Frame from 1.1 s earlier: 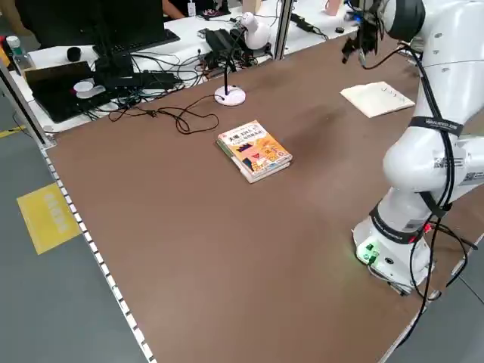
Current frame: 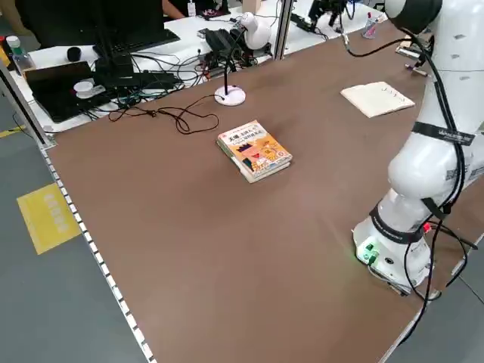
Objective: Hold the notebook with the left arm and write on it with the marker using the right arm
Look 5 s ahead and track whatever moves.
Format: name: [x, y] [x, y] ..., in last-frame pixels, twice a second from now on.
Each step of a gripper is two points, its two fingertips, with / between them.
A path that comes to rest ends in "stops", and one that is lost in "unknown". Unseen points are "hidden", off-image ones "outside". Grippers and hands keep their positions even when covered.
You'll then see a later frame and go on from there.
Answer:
black robot gripper: [312, 29]/[331, 26] [288, 14]/[310, 11] [270, 11]/[295, 8] [272, 8]/[298, 4] [274, 9]/[300, 5] [274, 10]/[300, 7] [274, 11]/[300, 9] [283, 14]/[310, 12] [292, 14]/[318, 11] [294, 8]/[321, 4] [294, 8]/[321, 3]

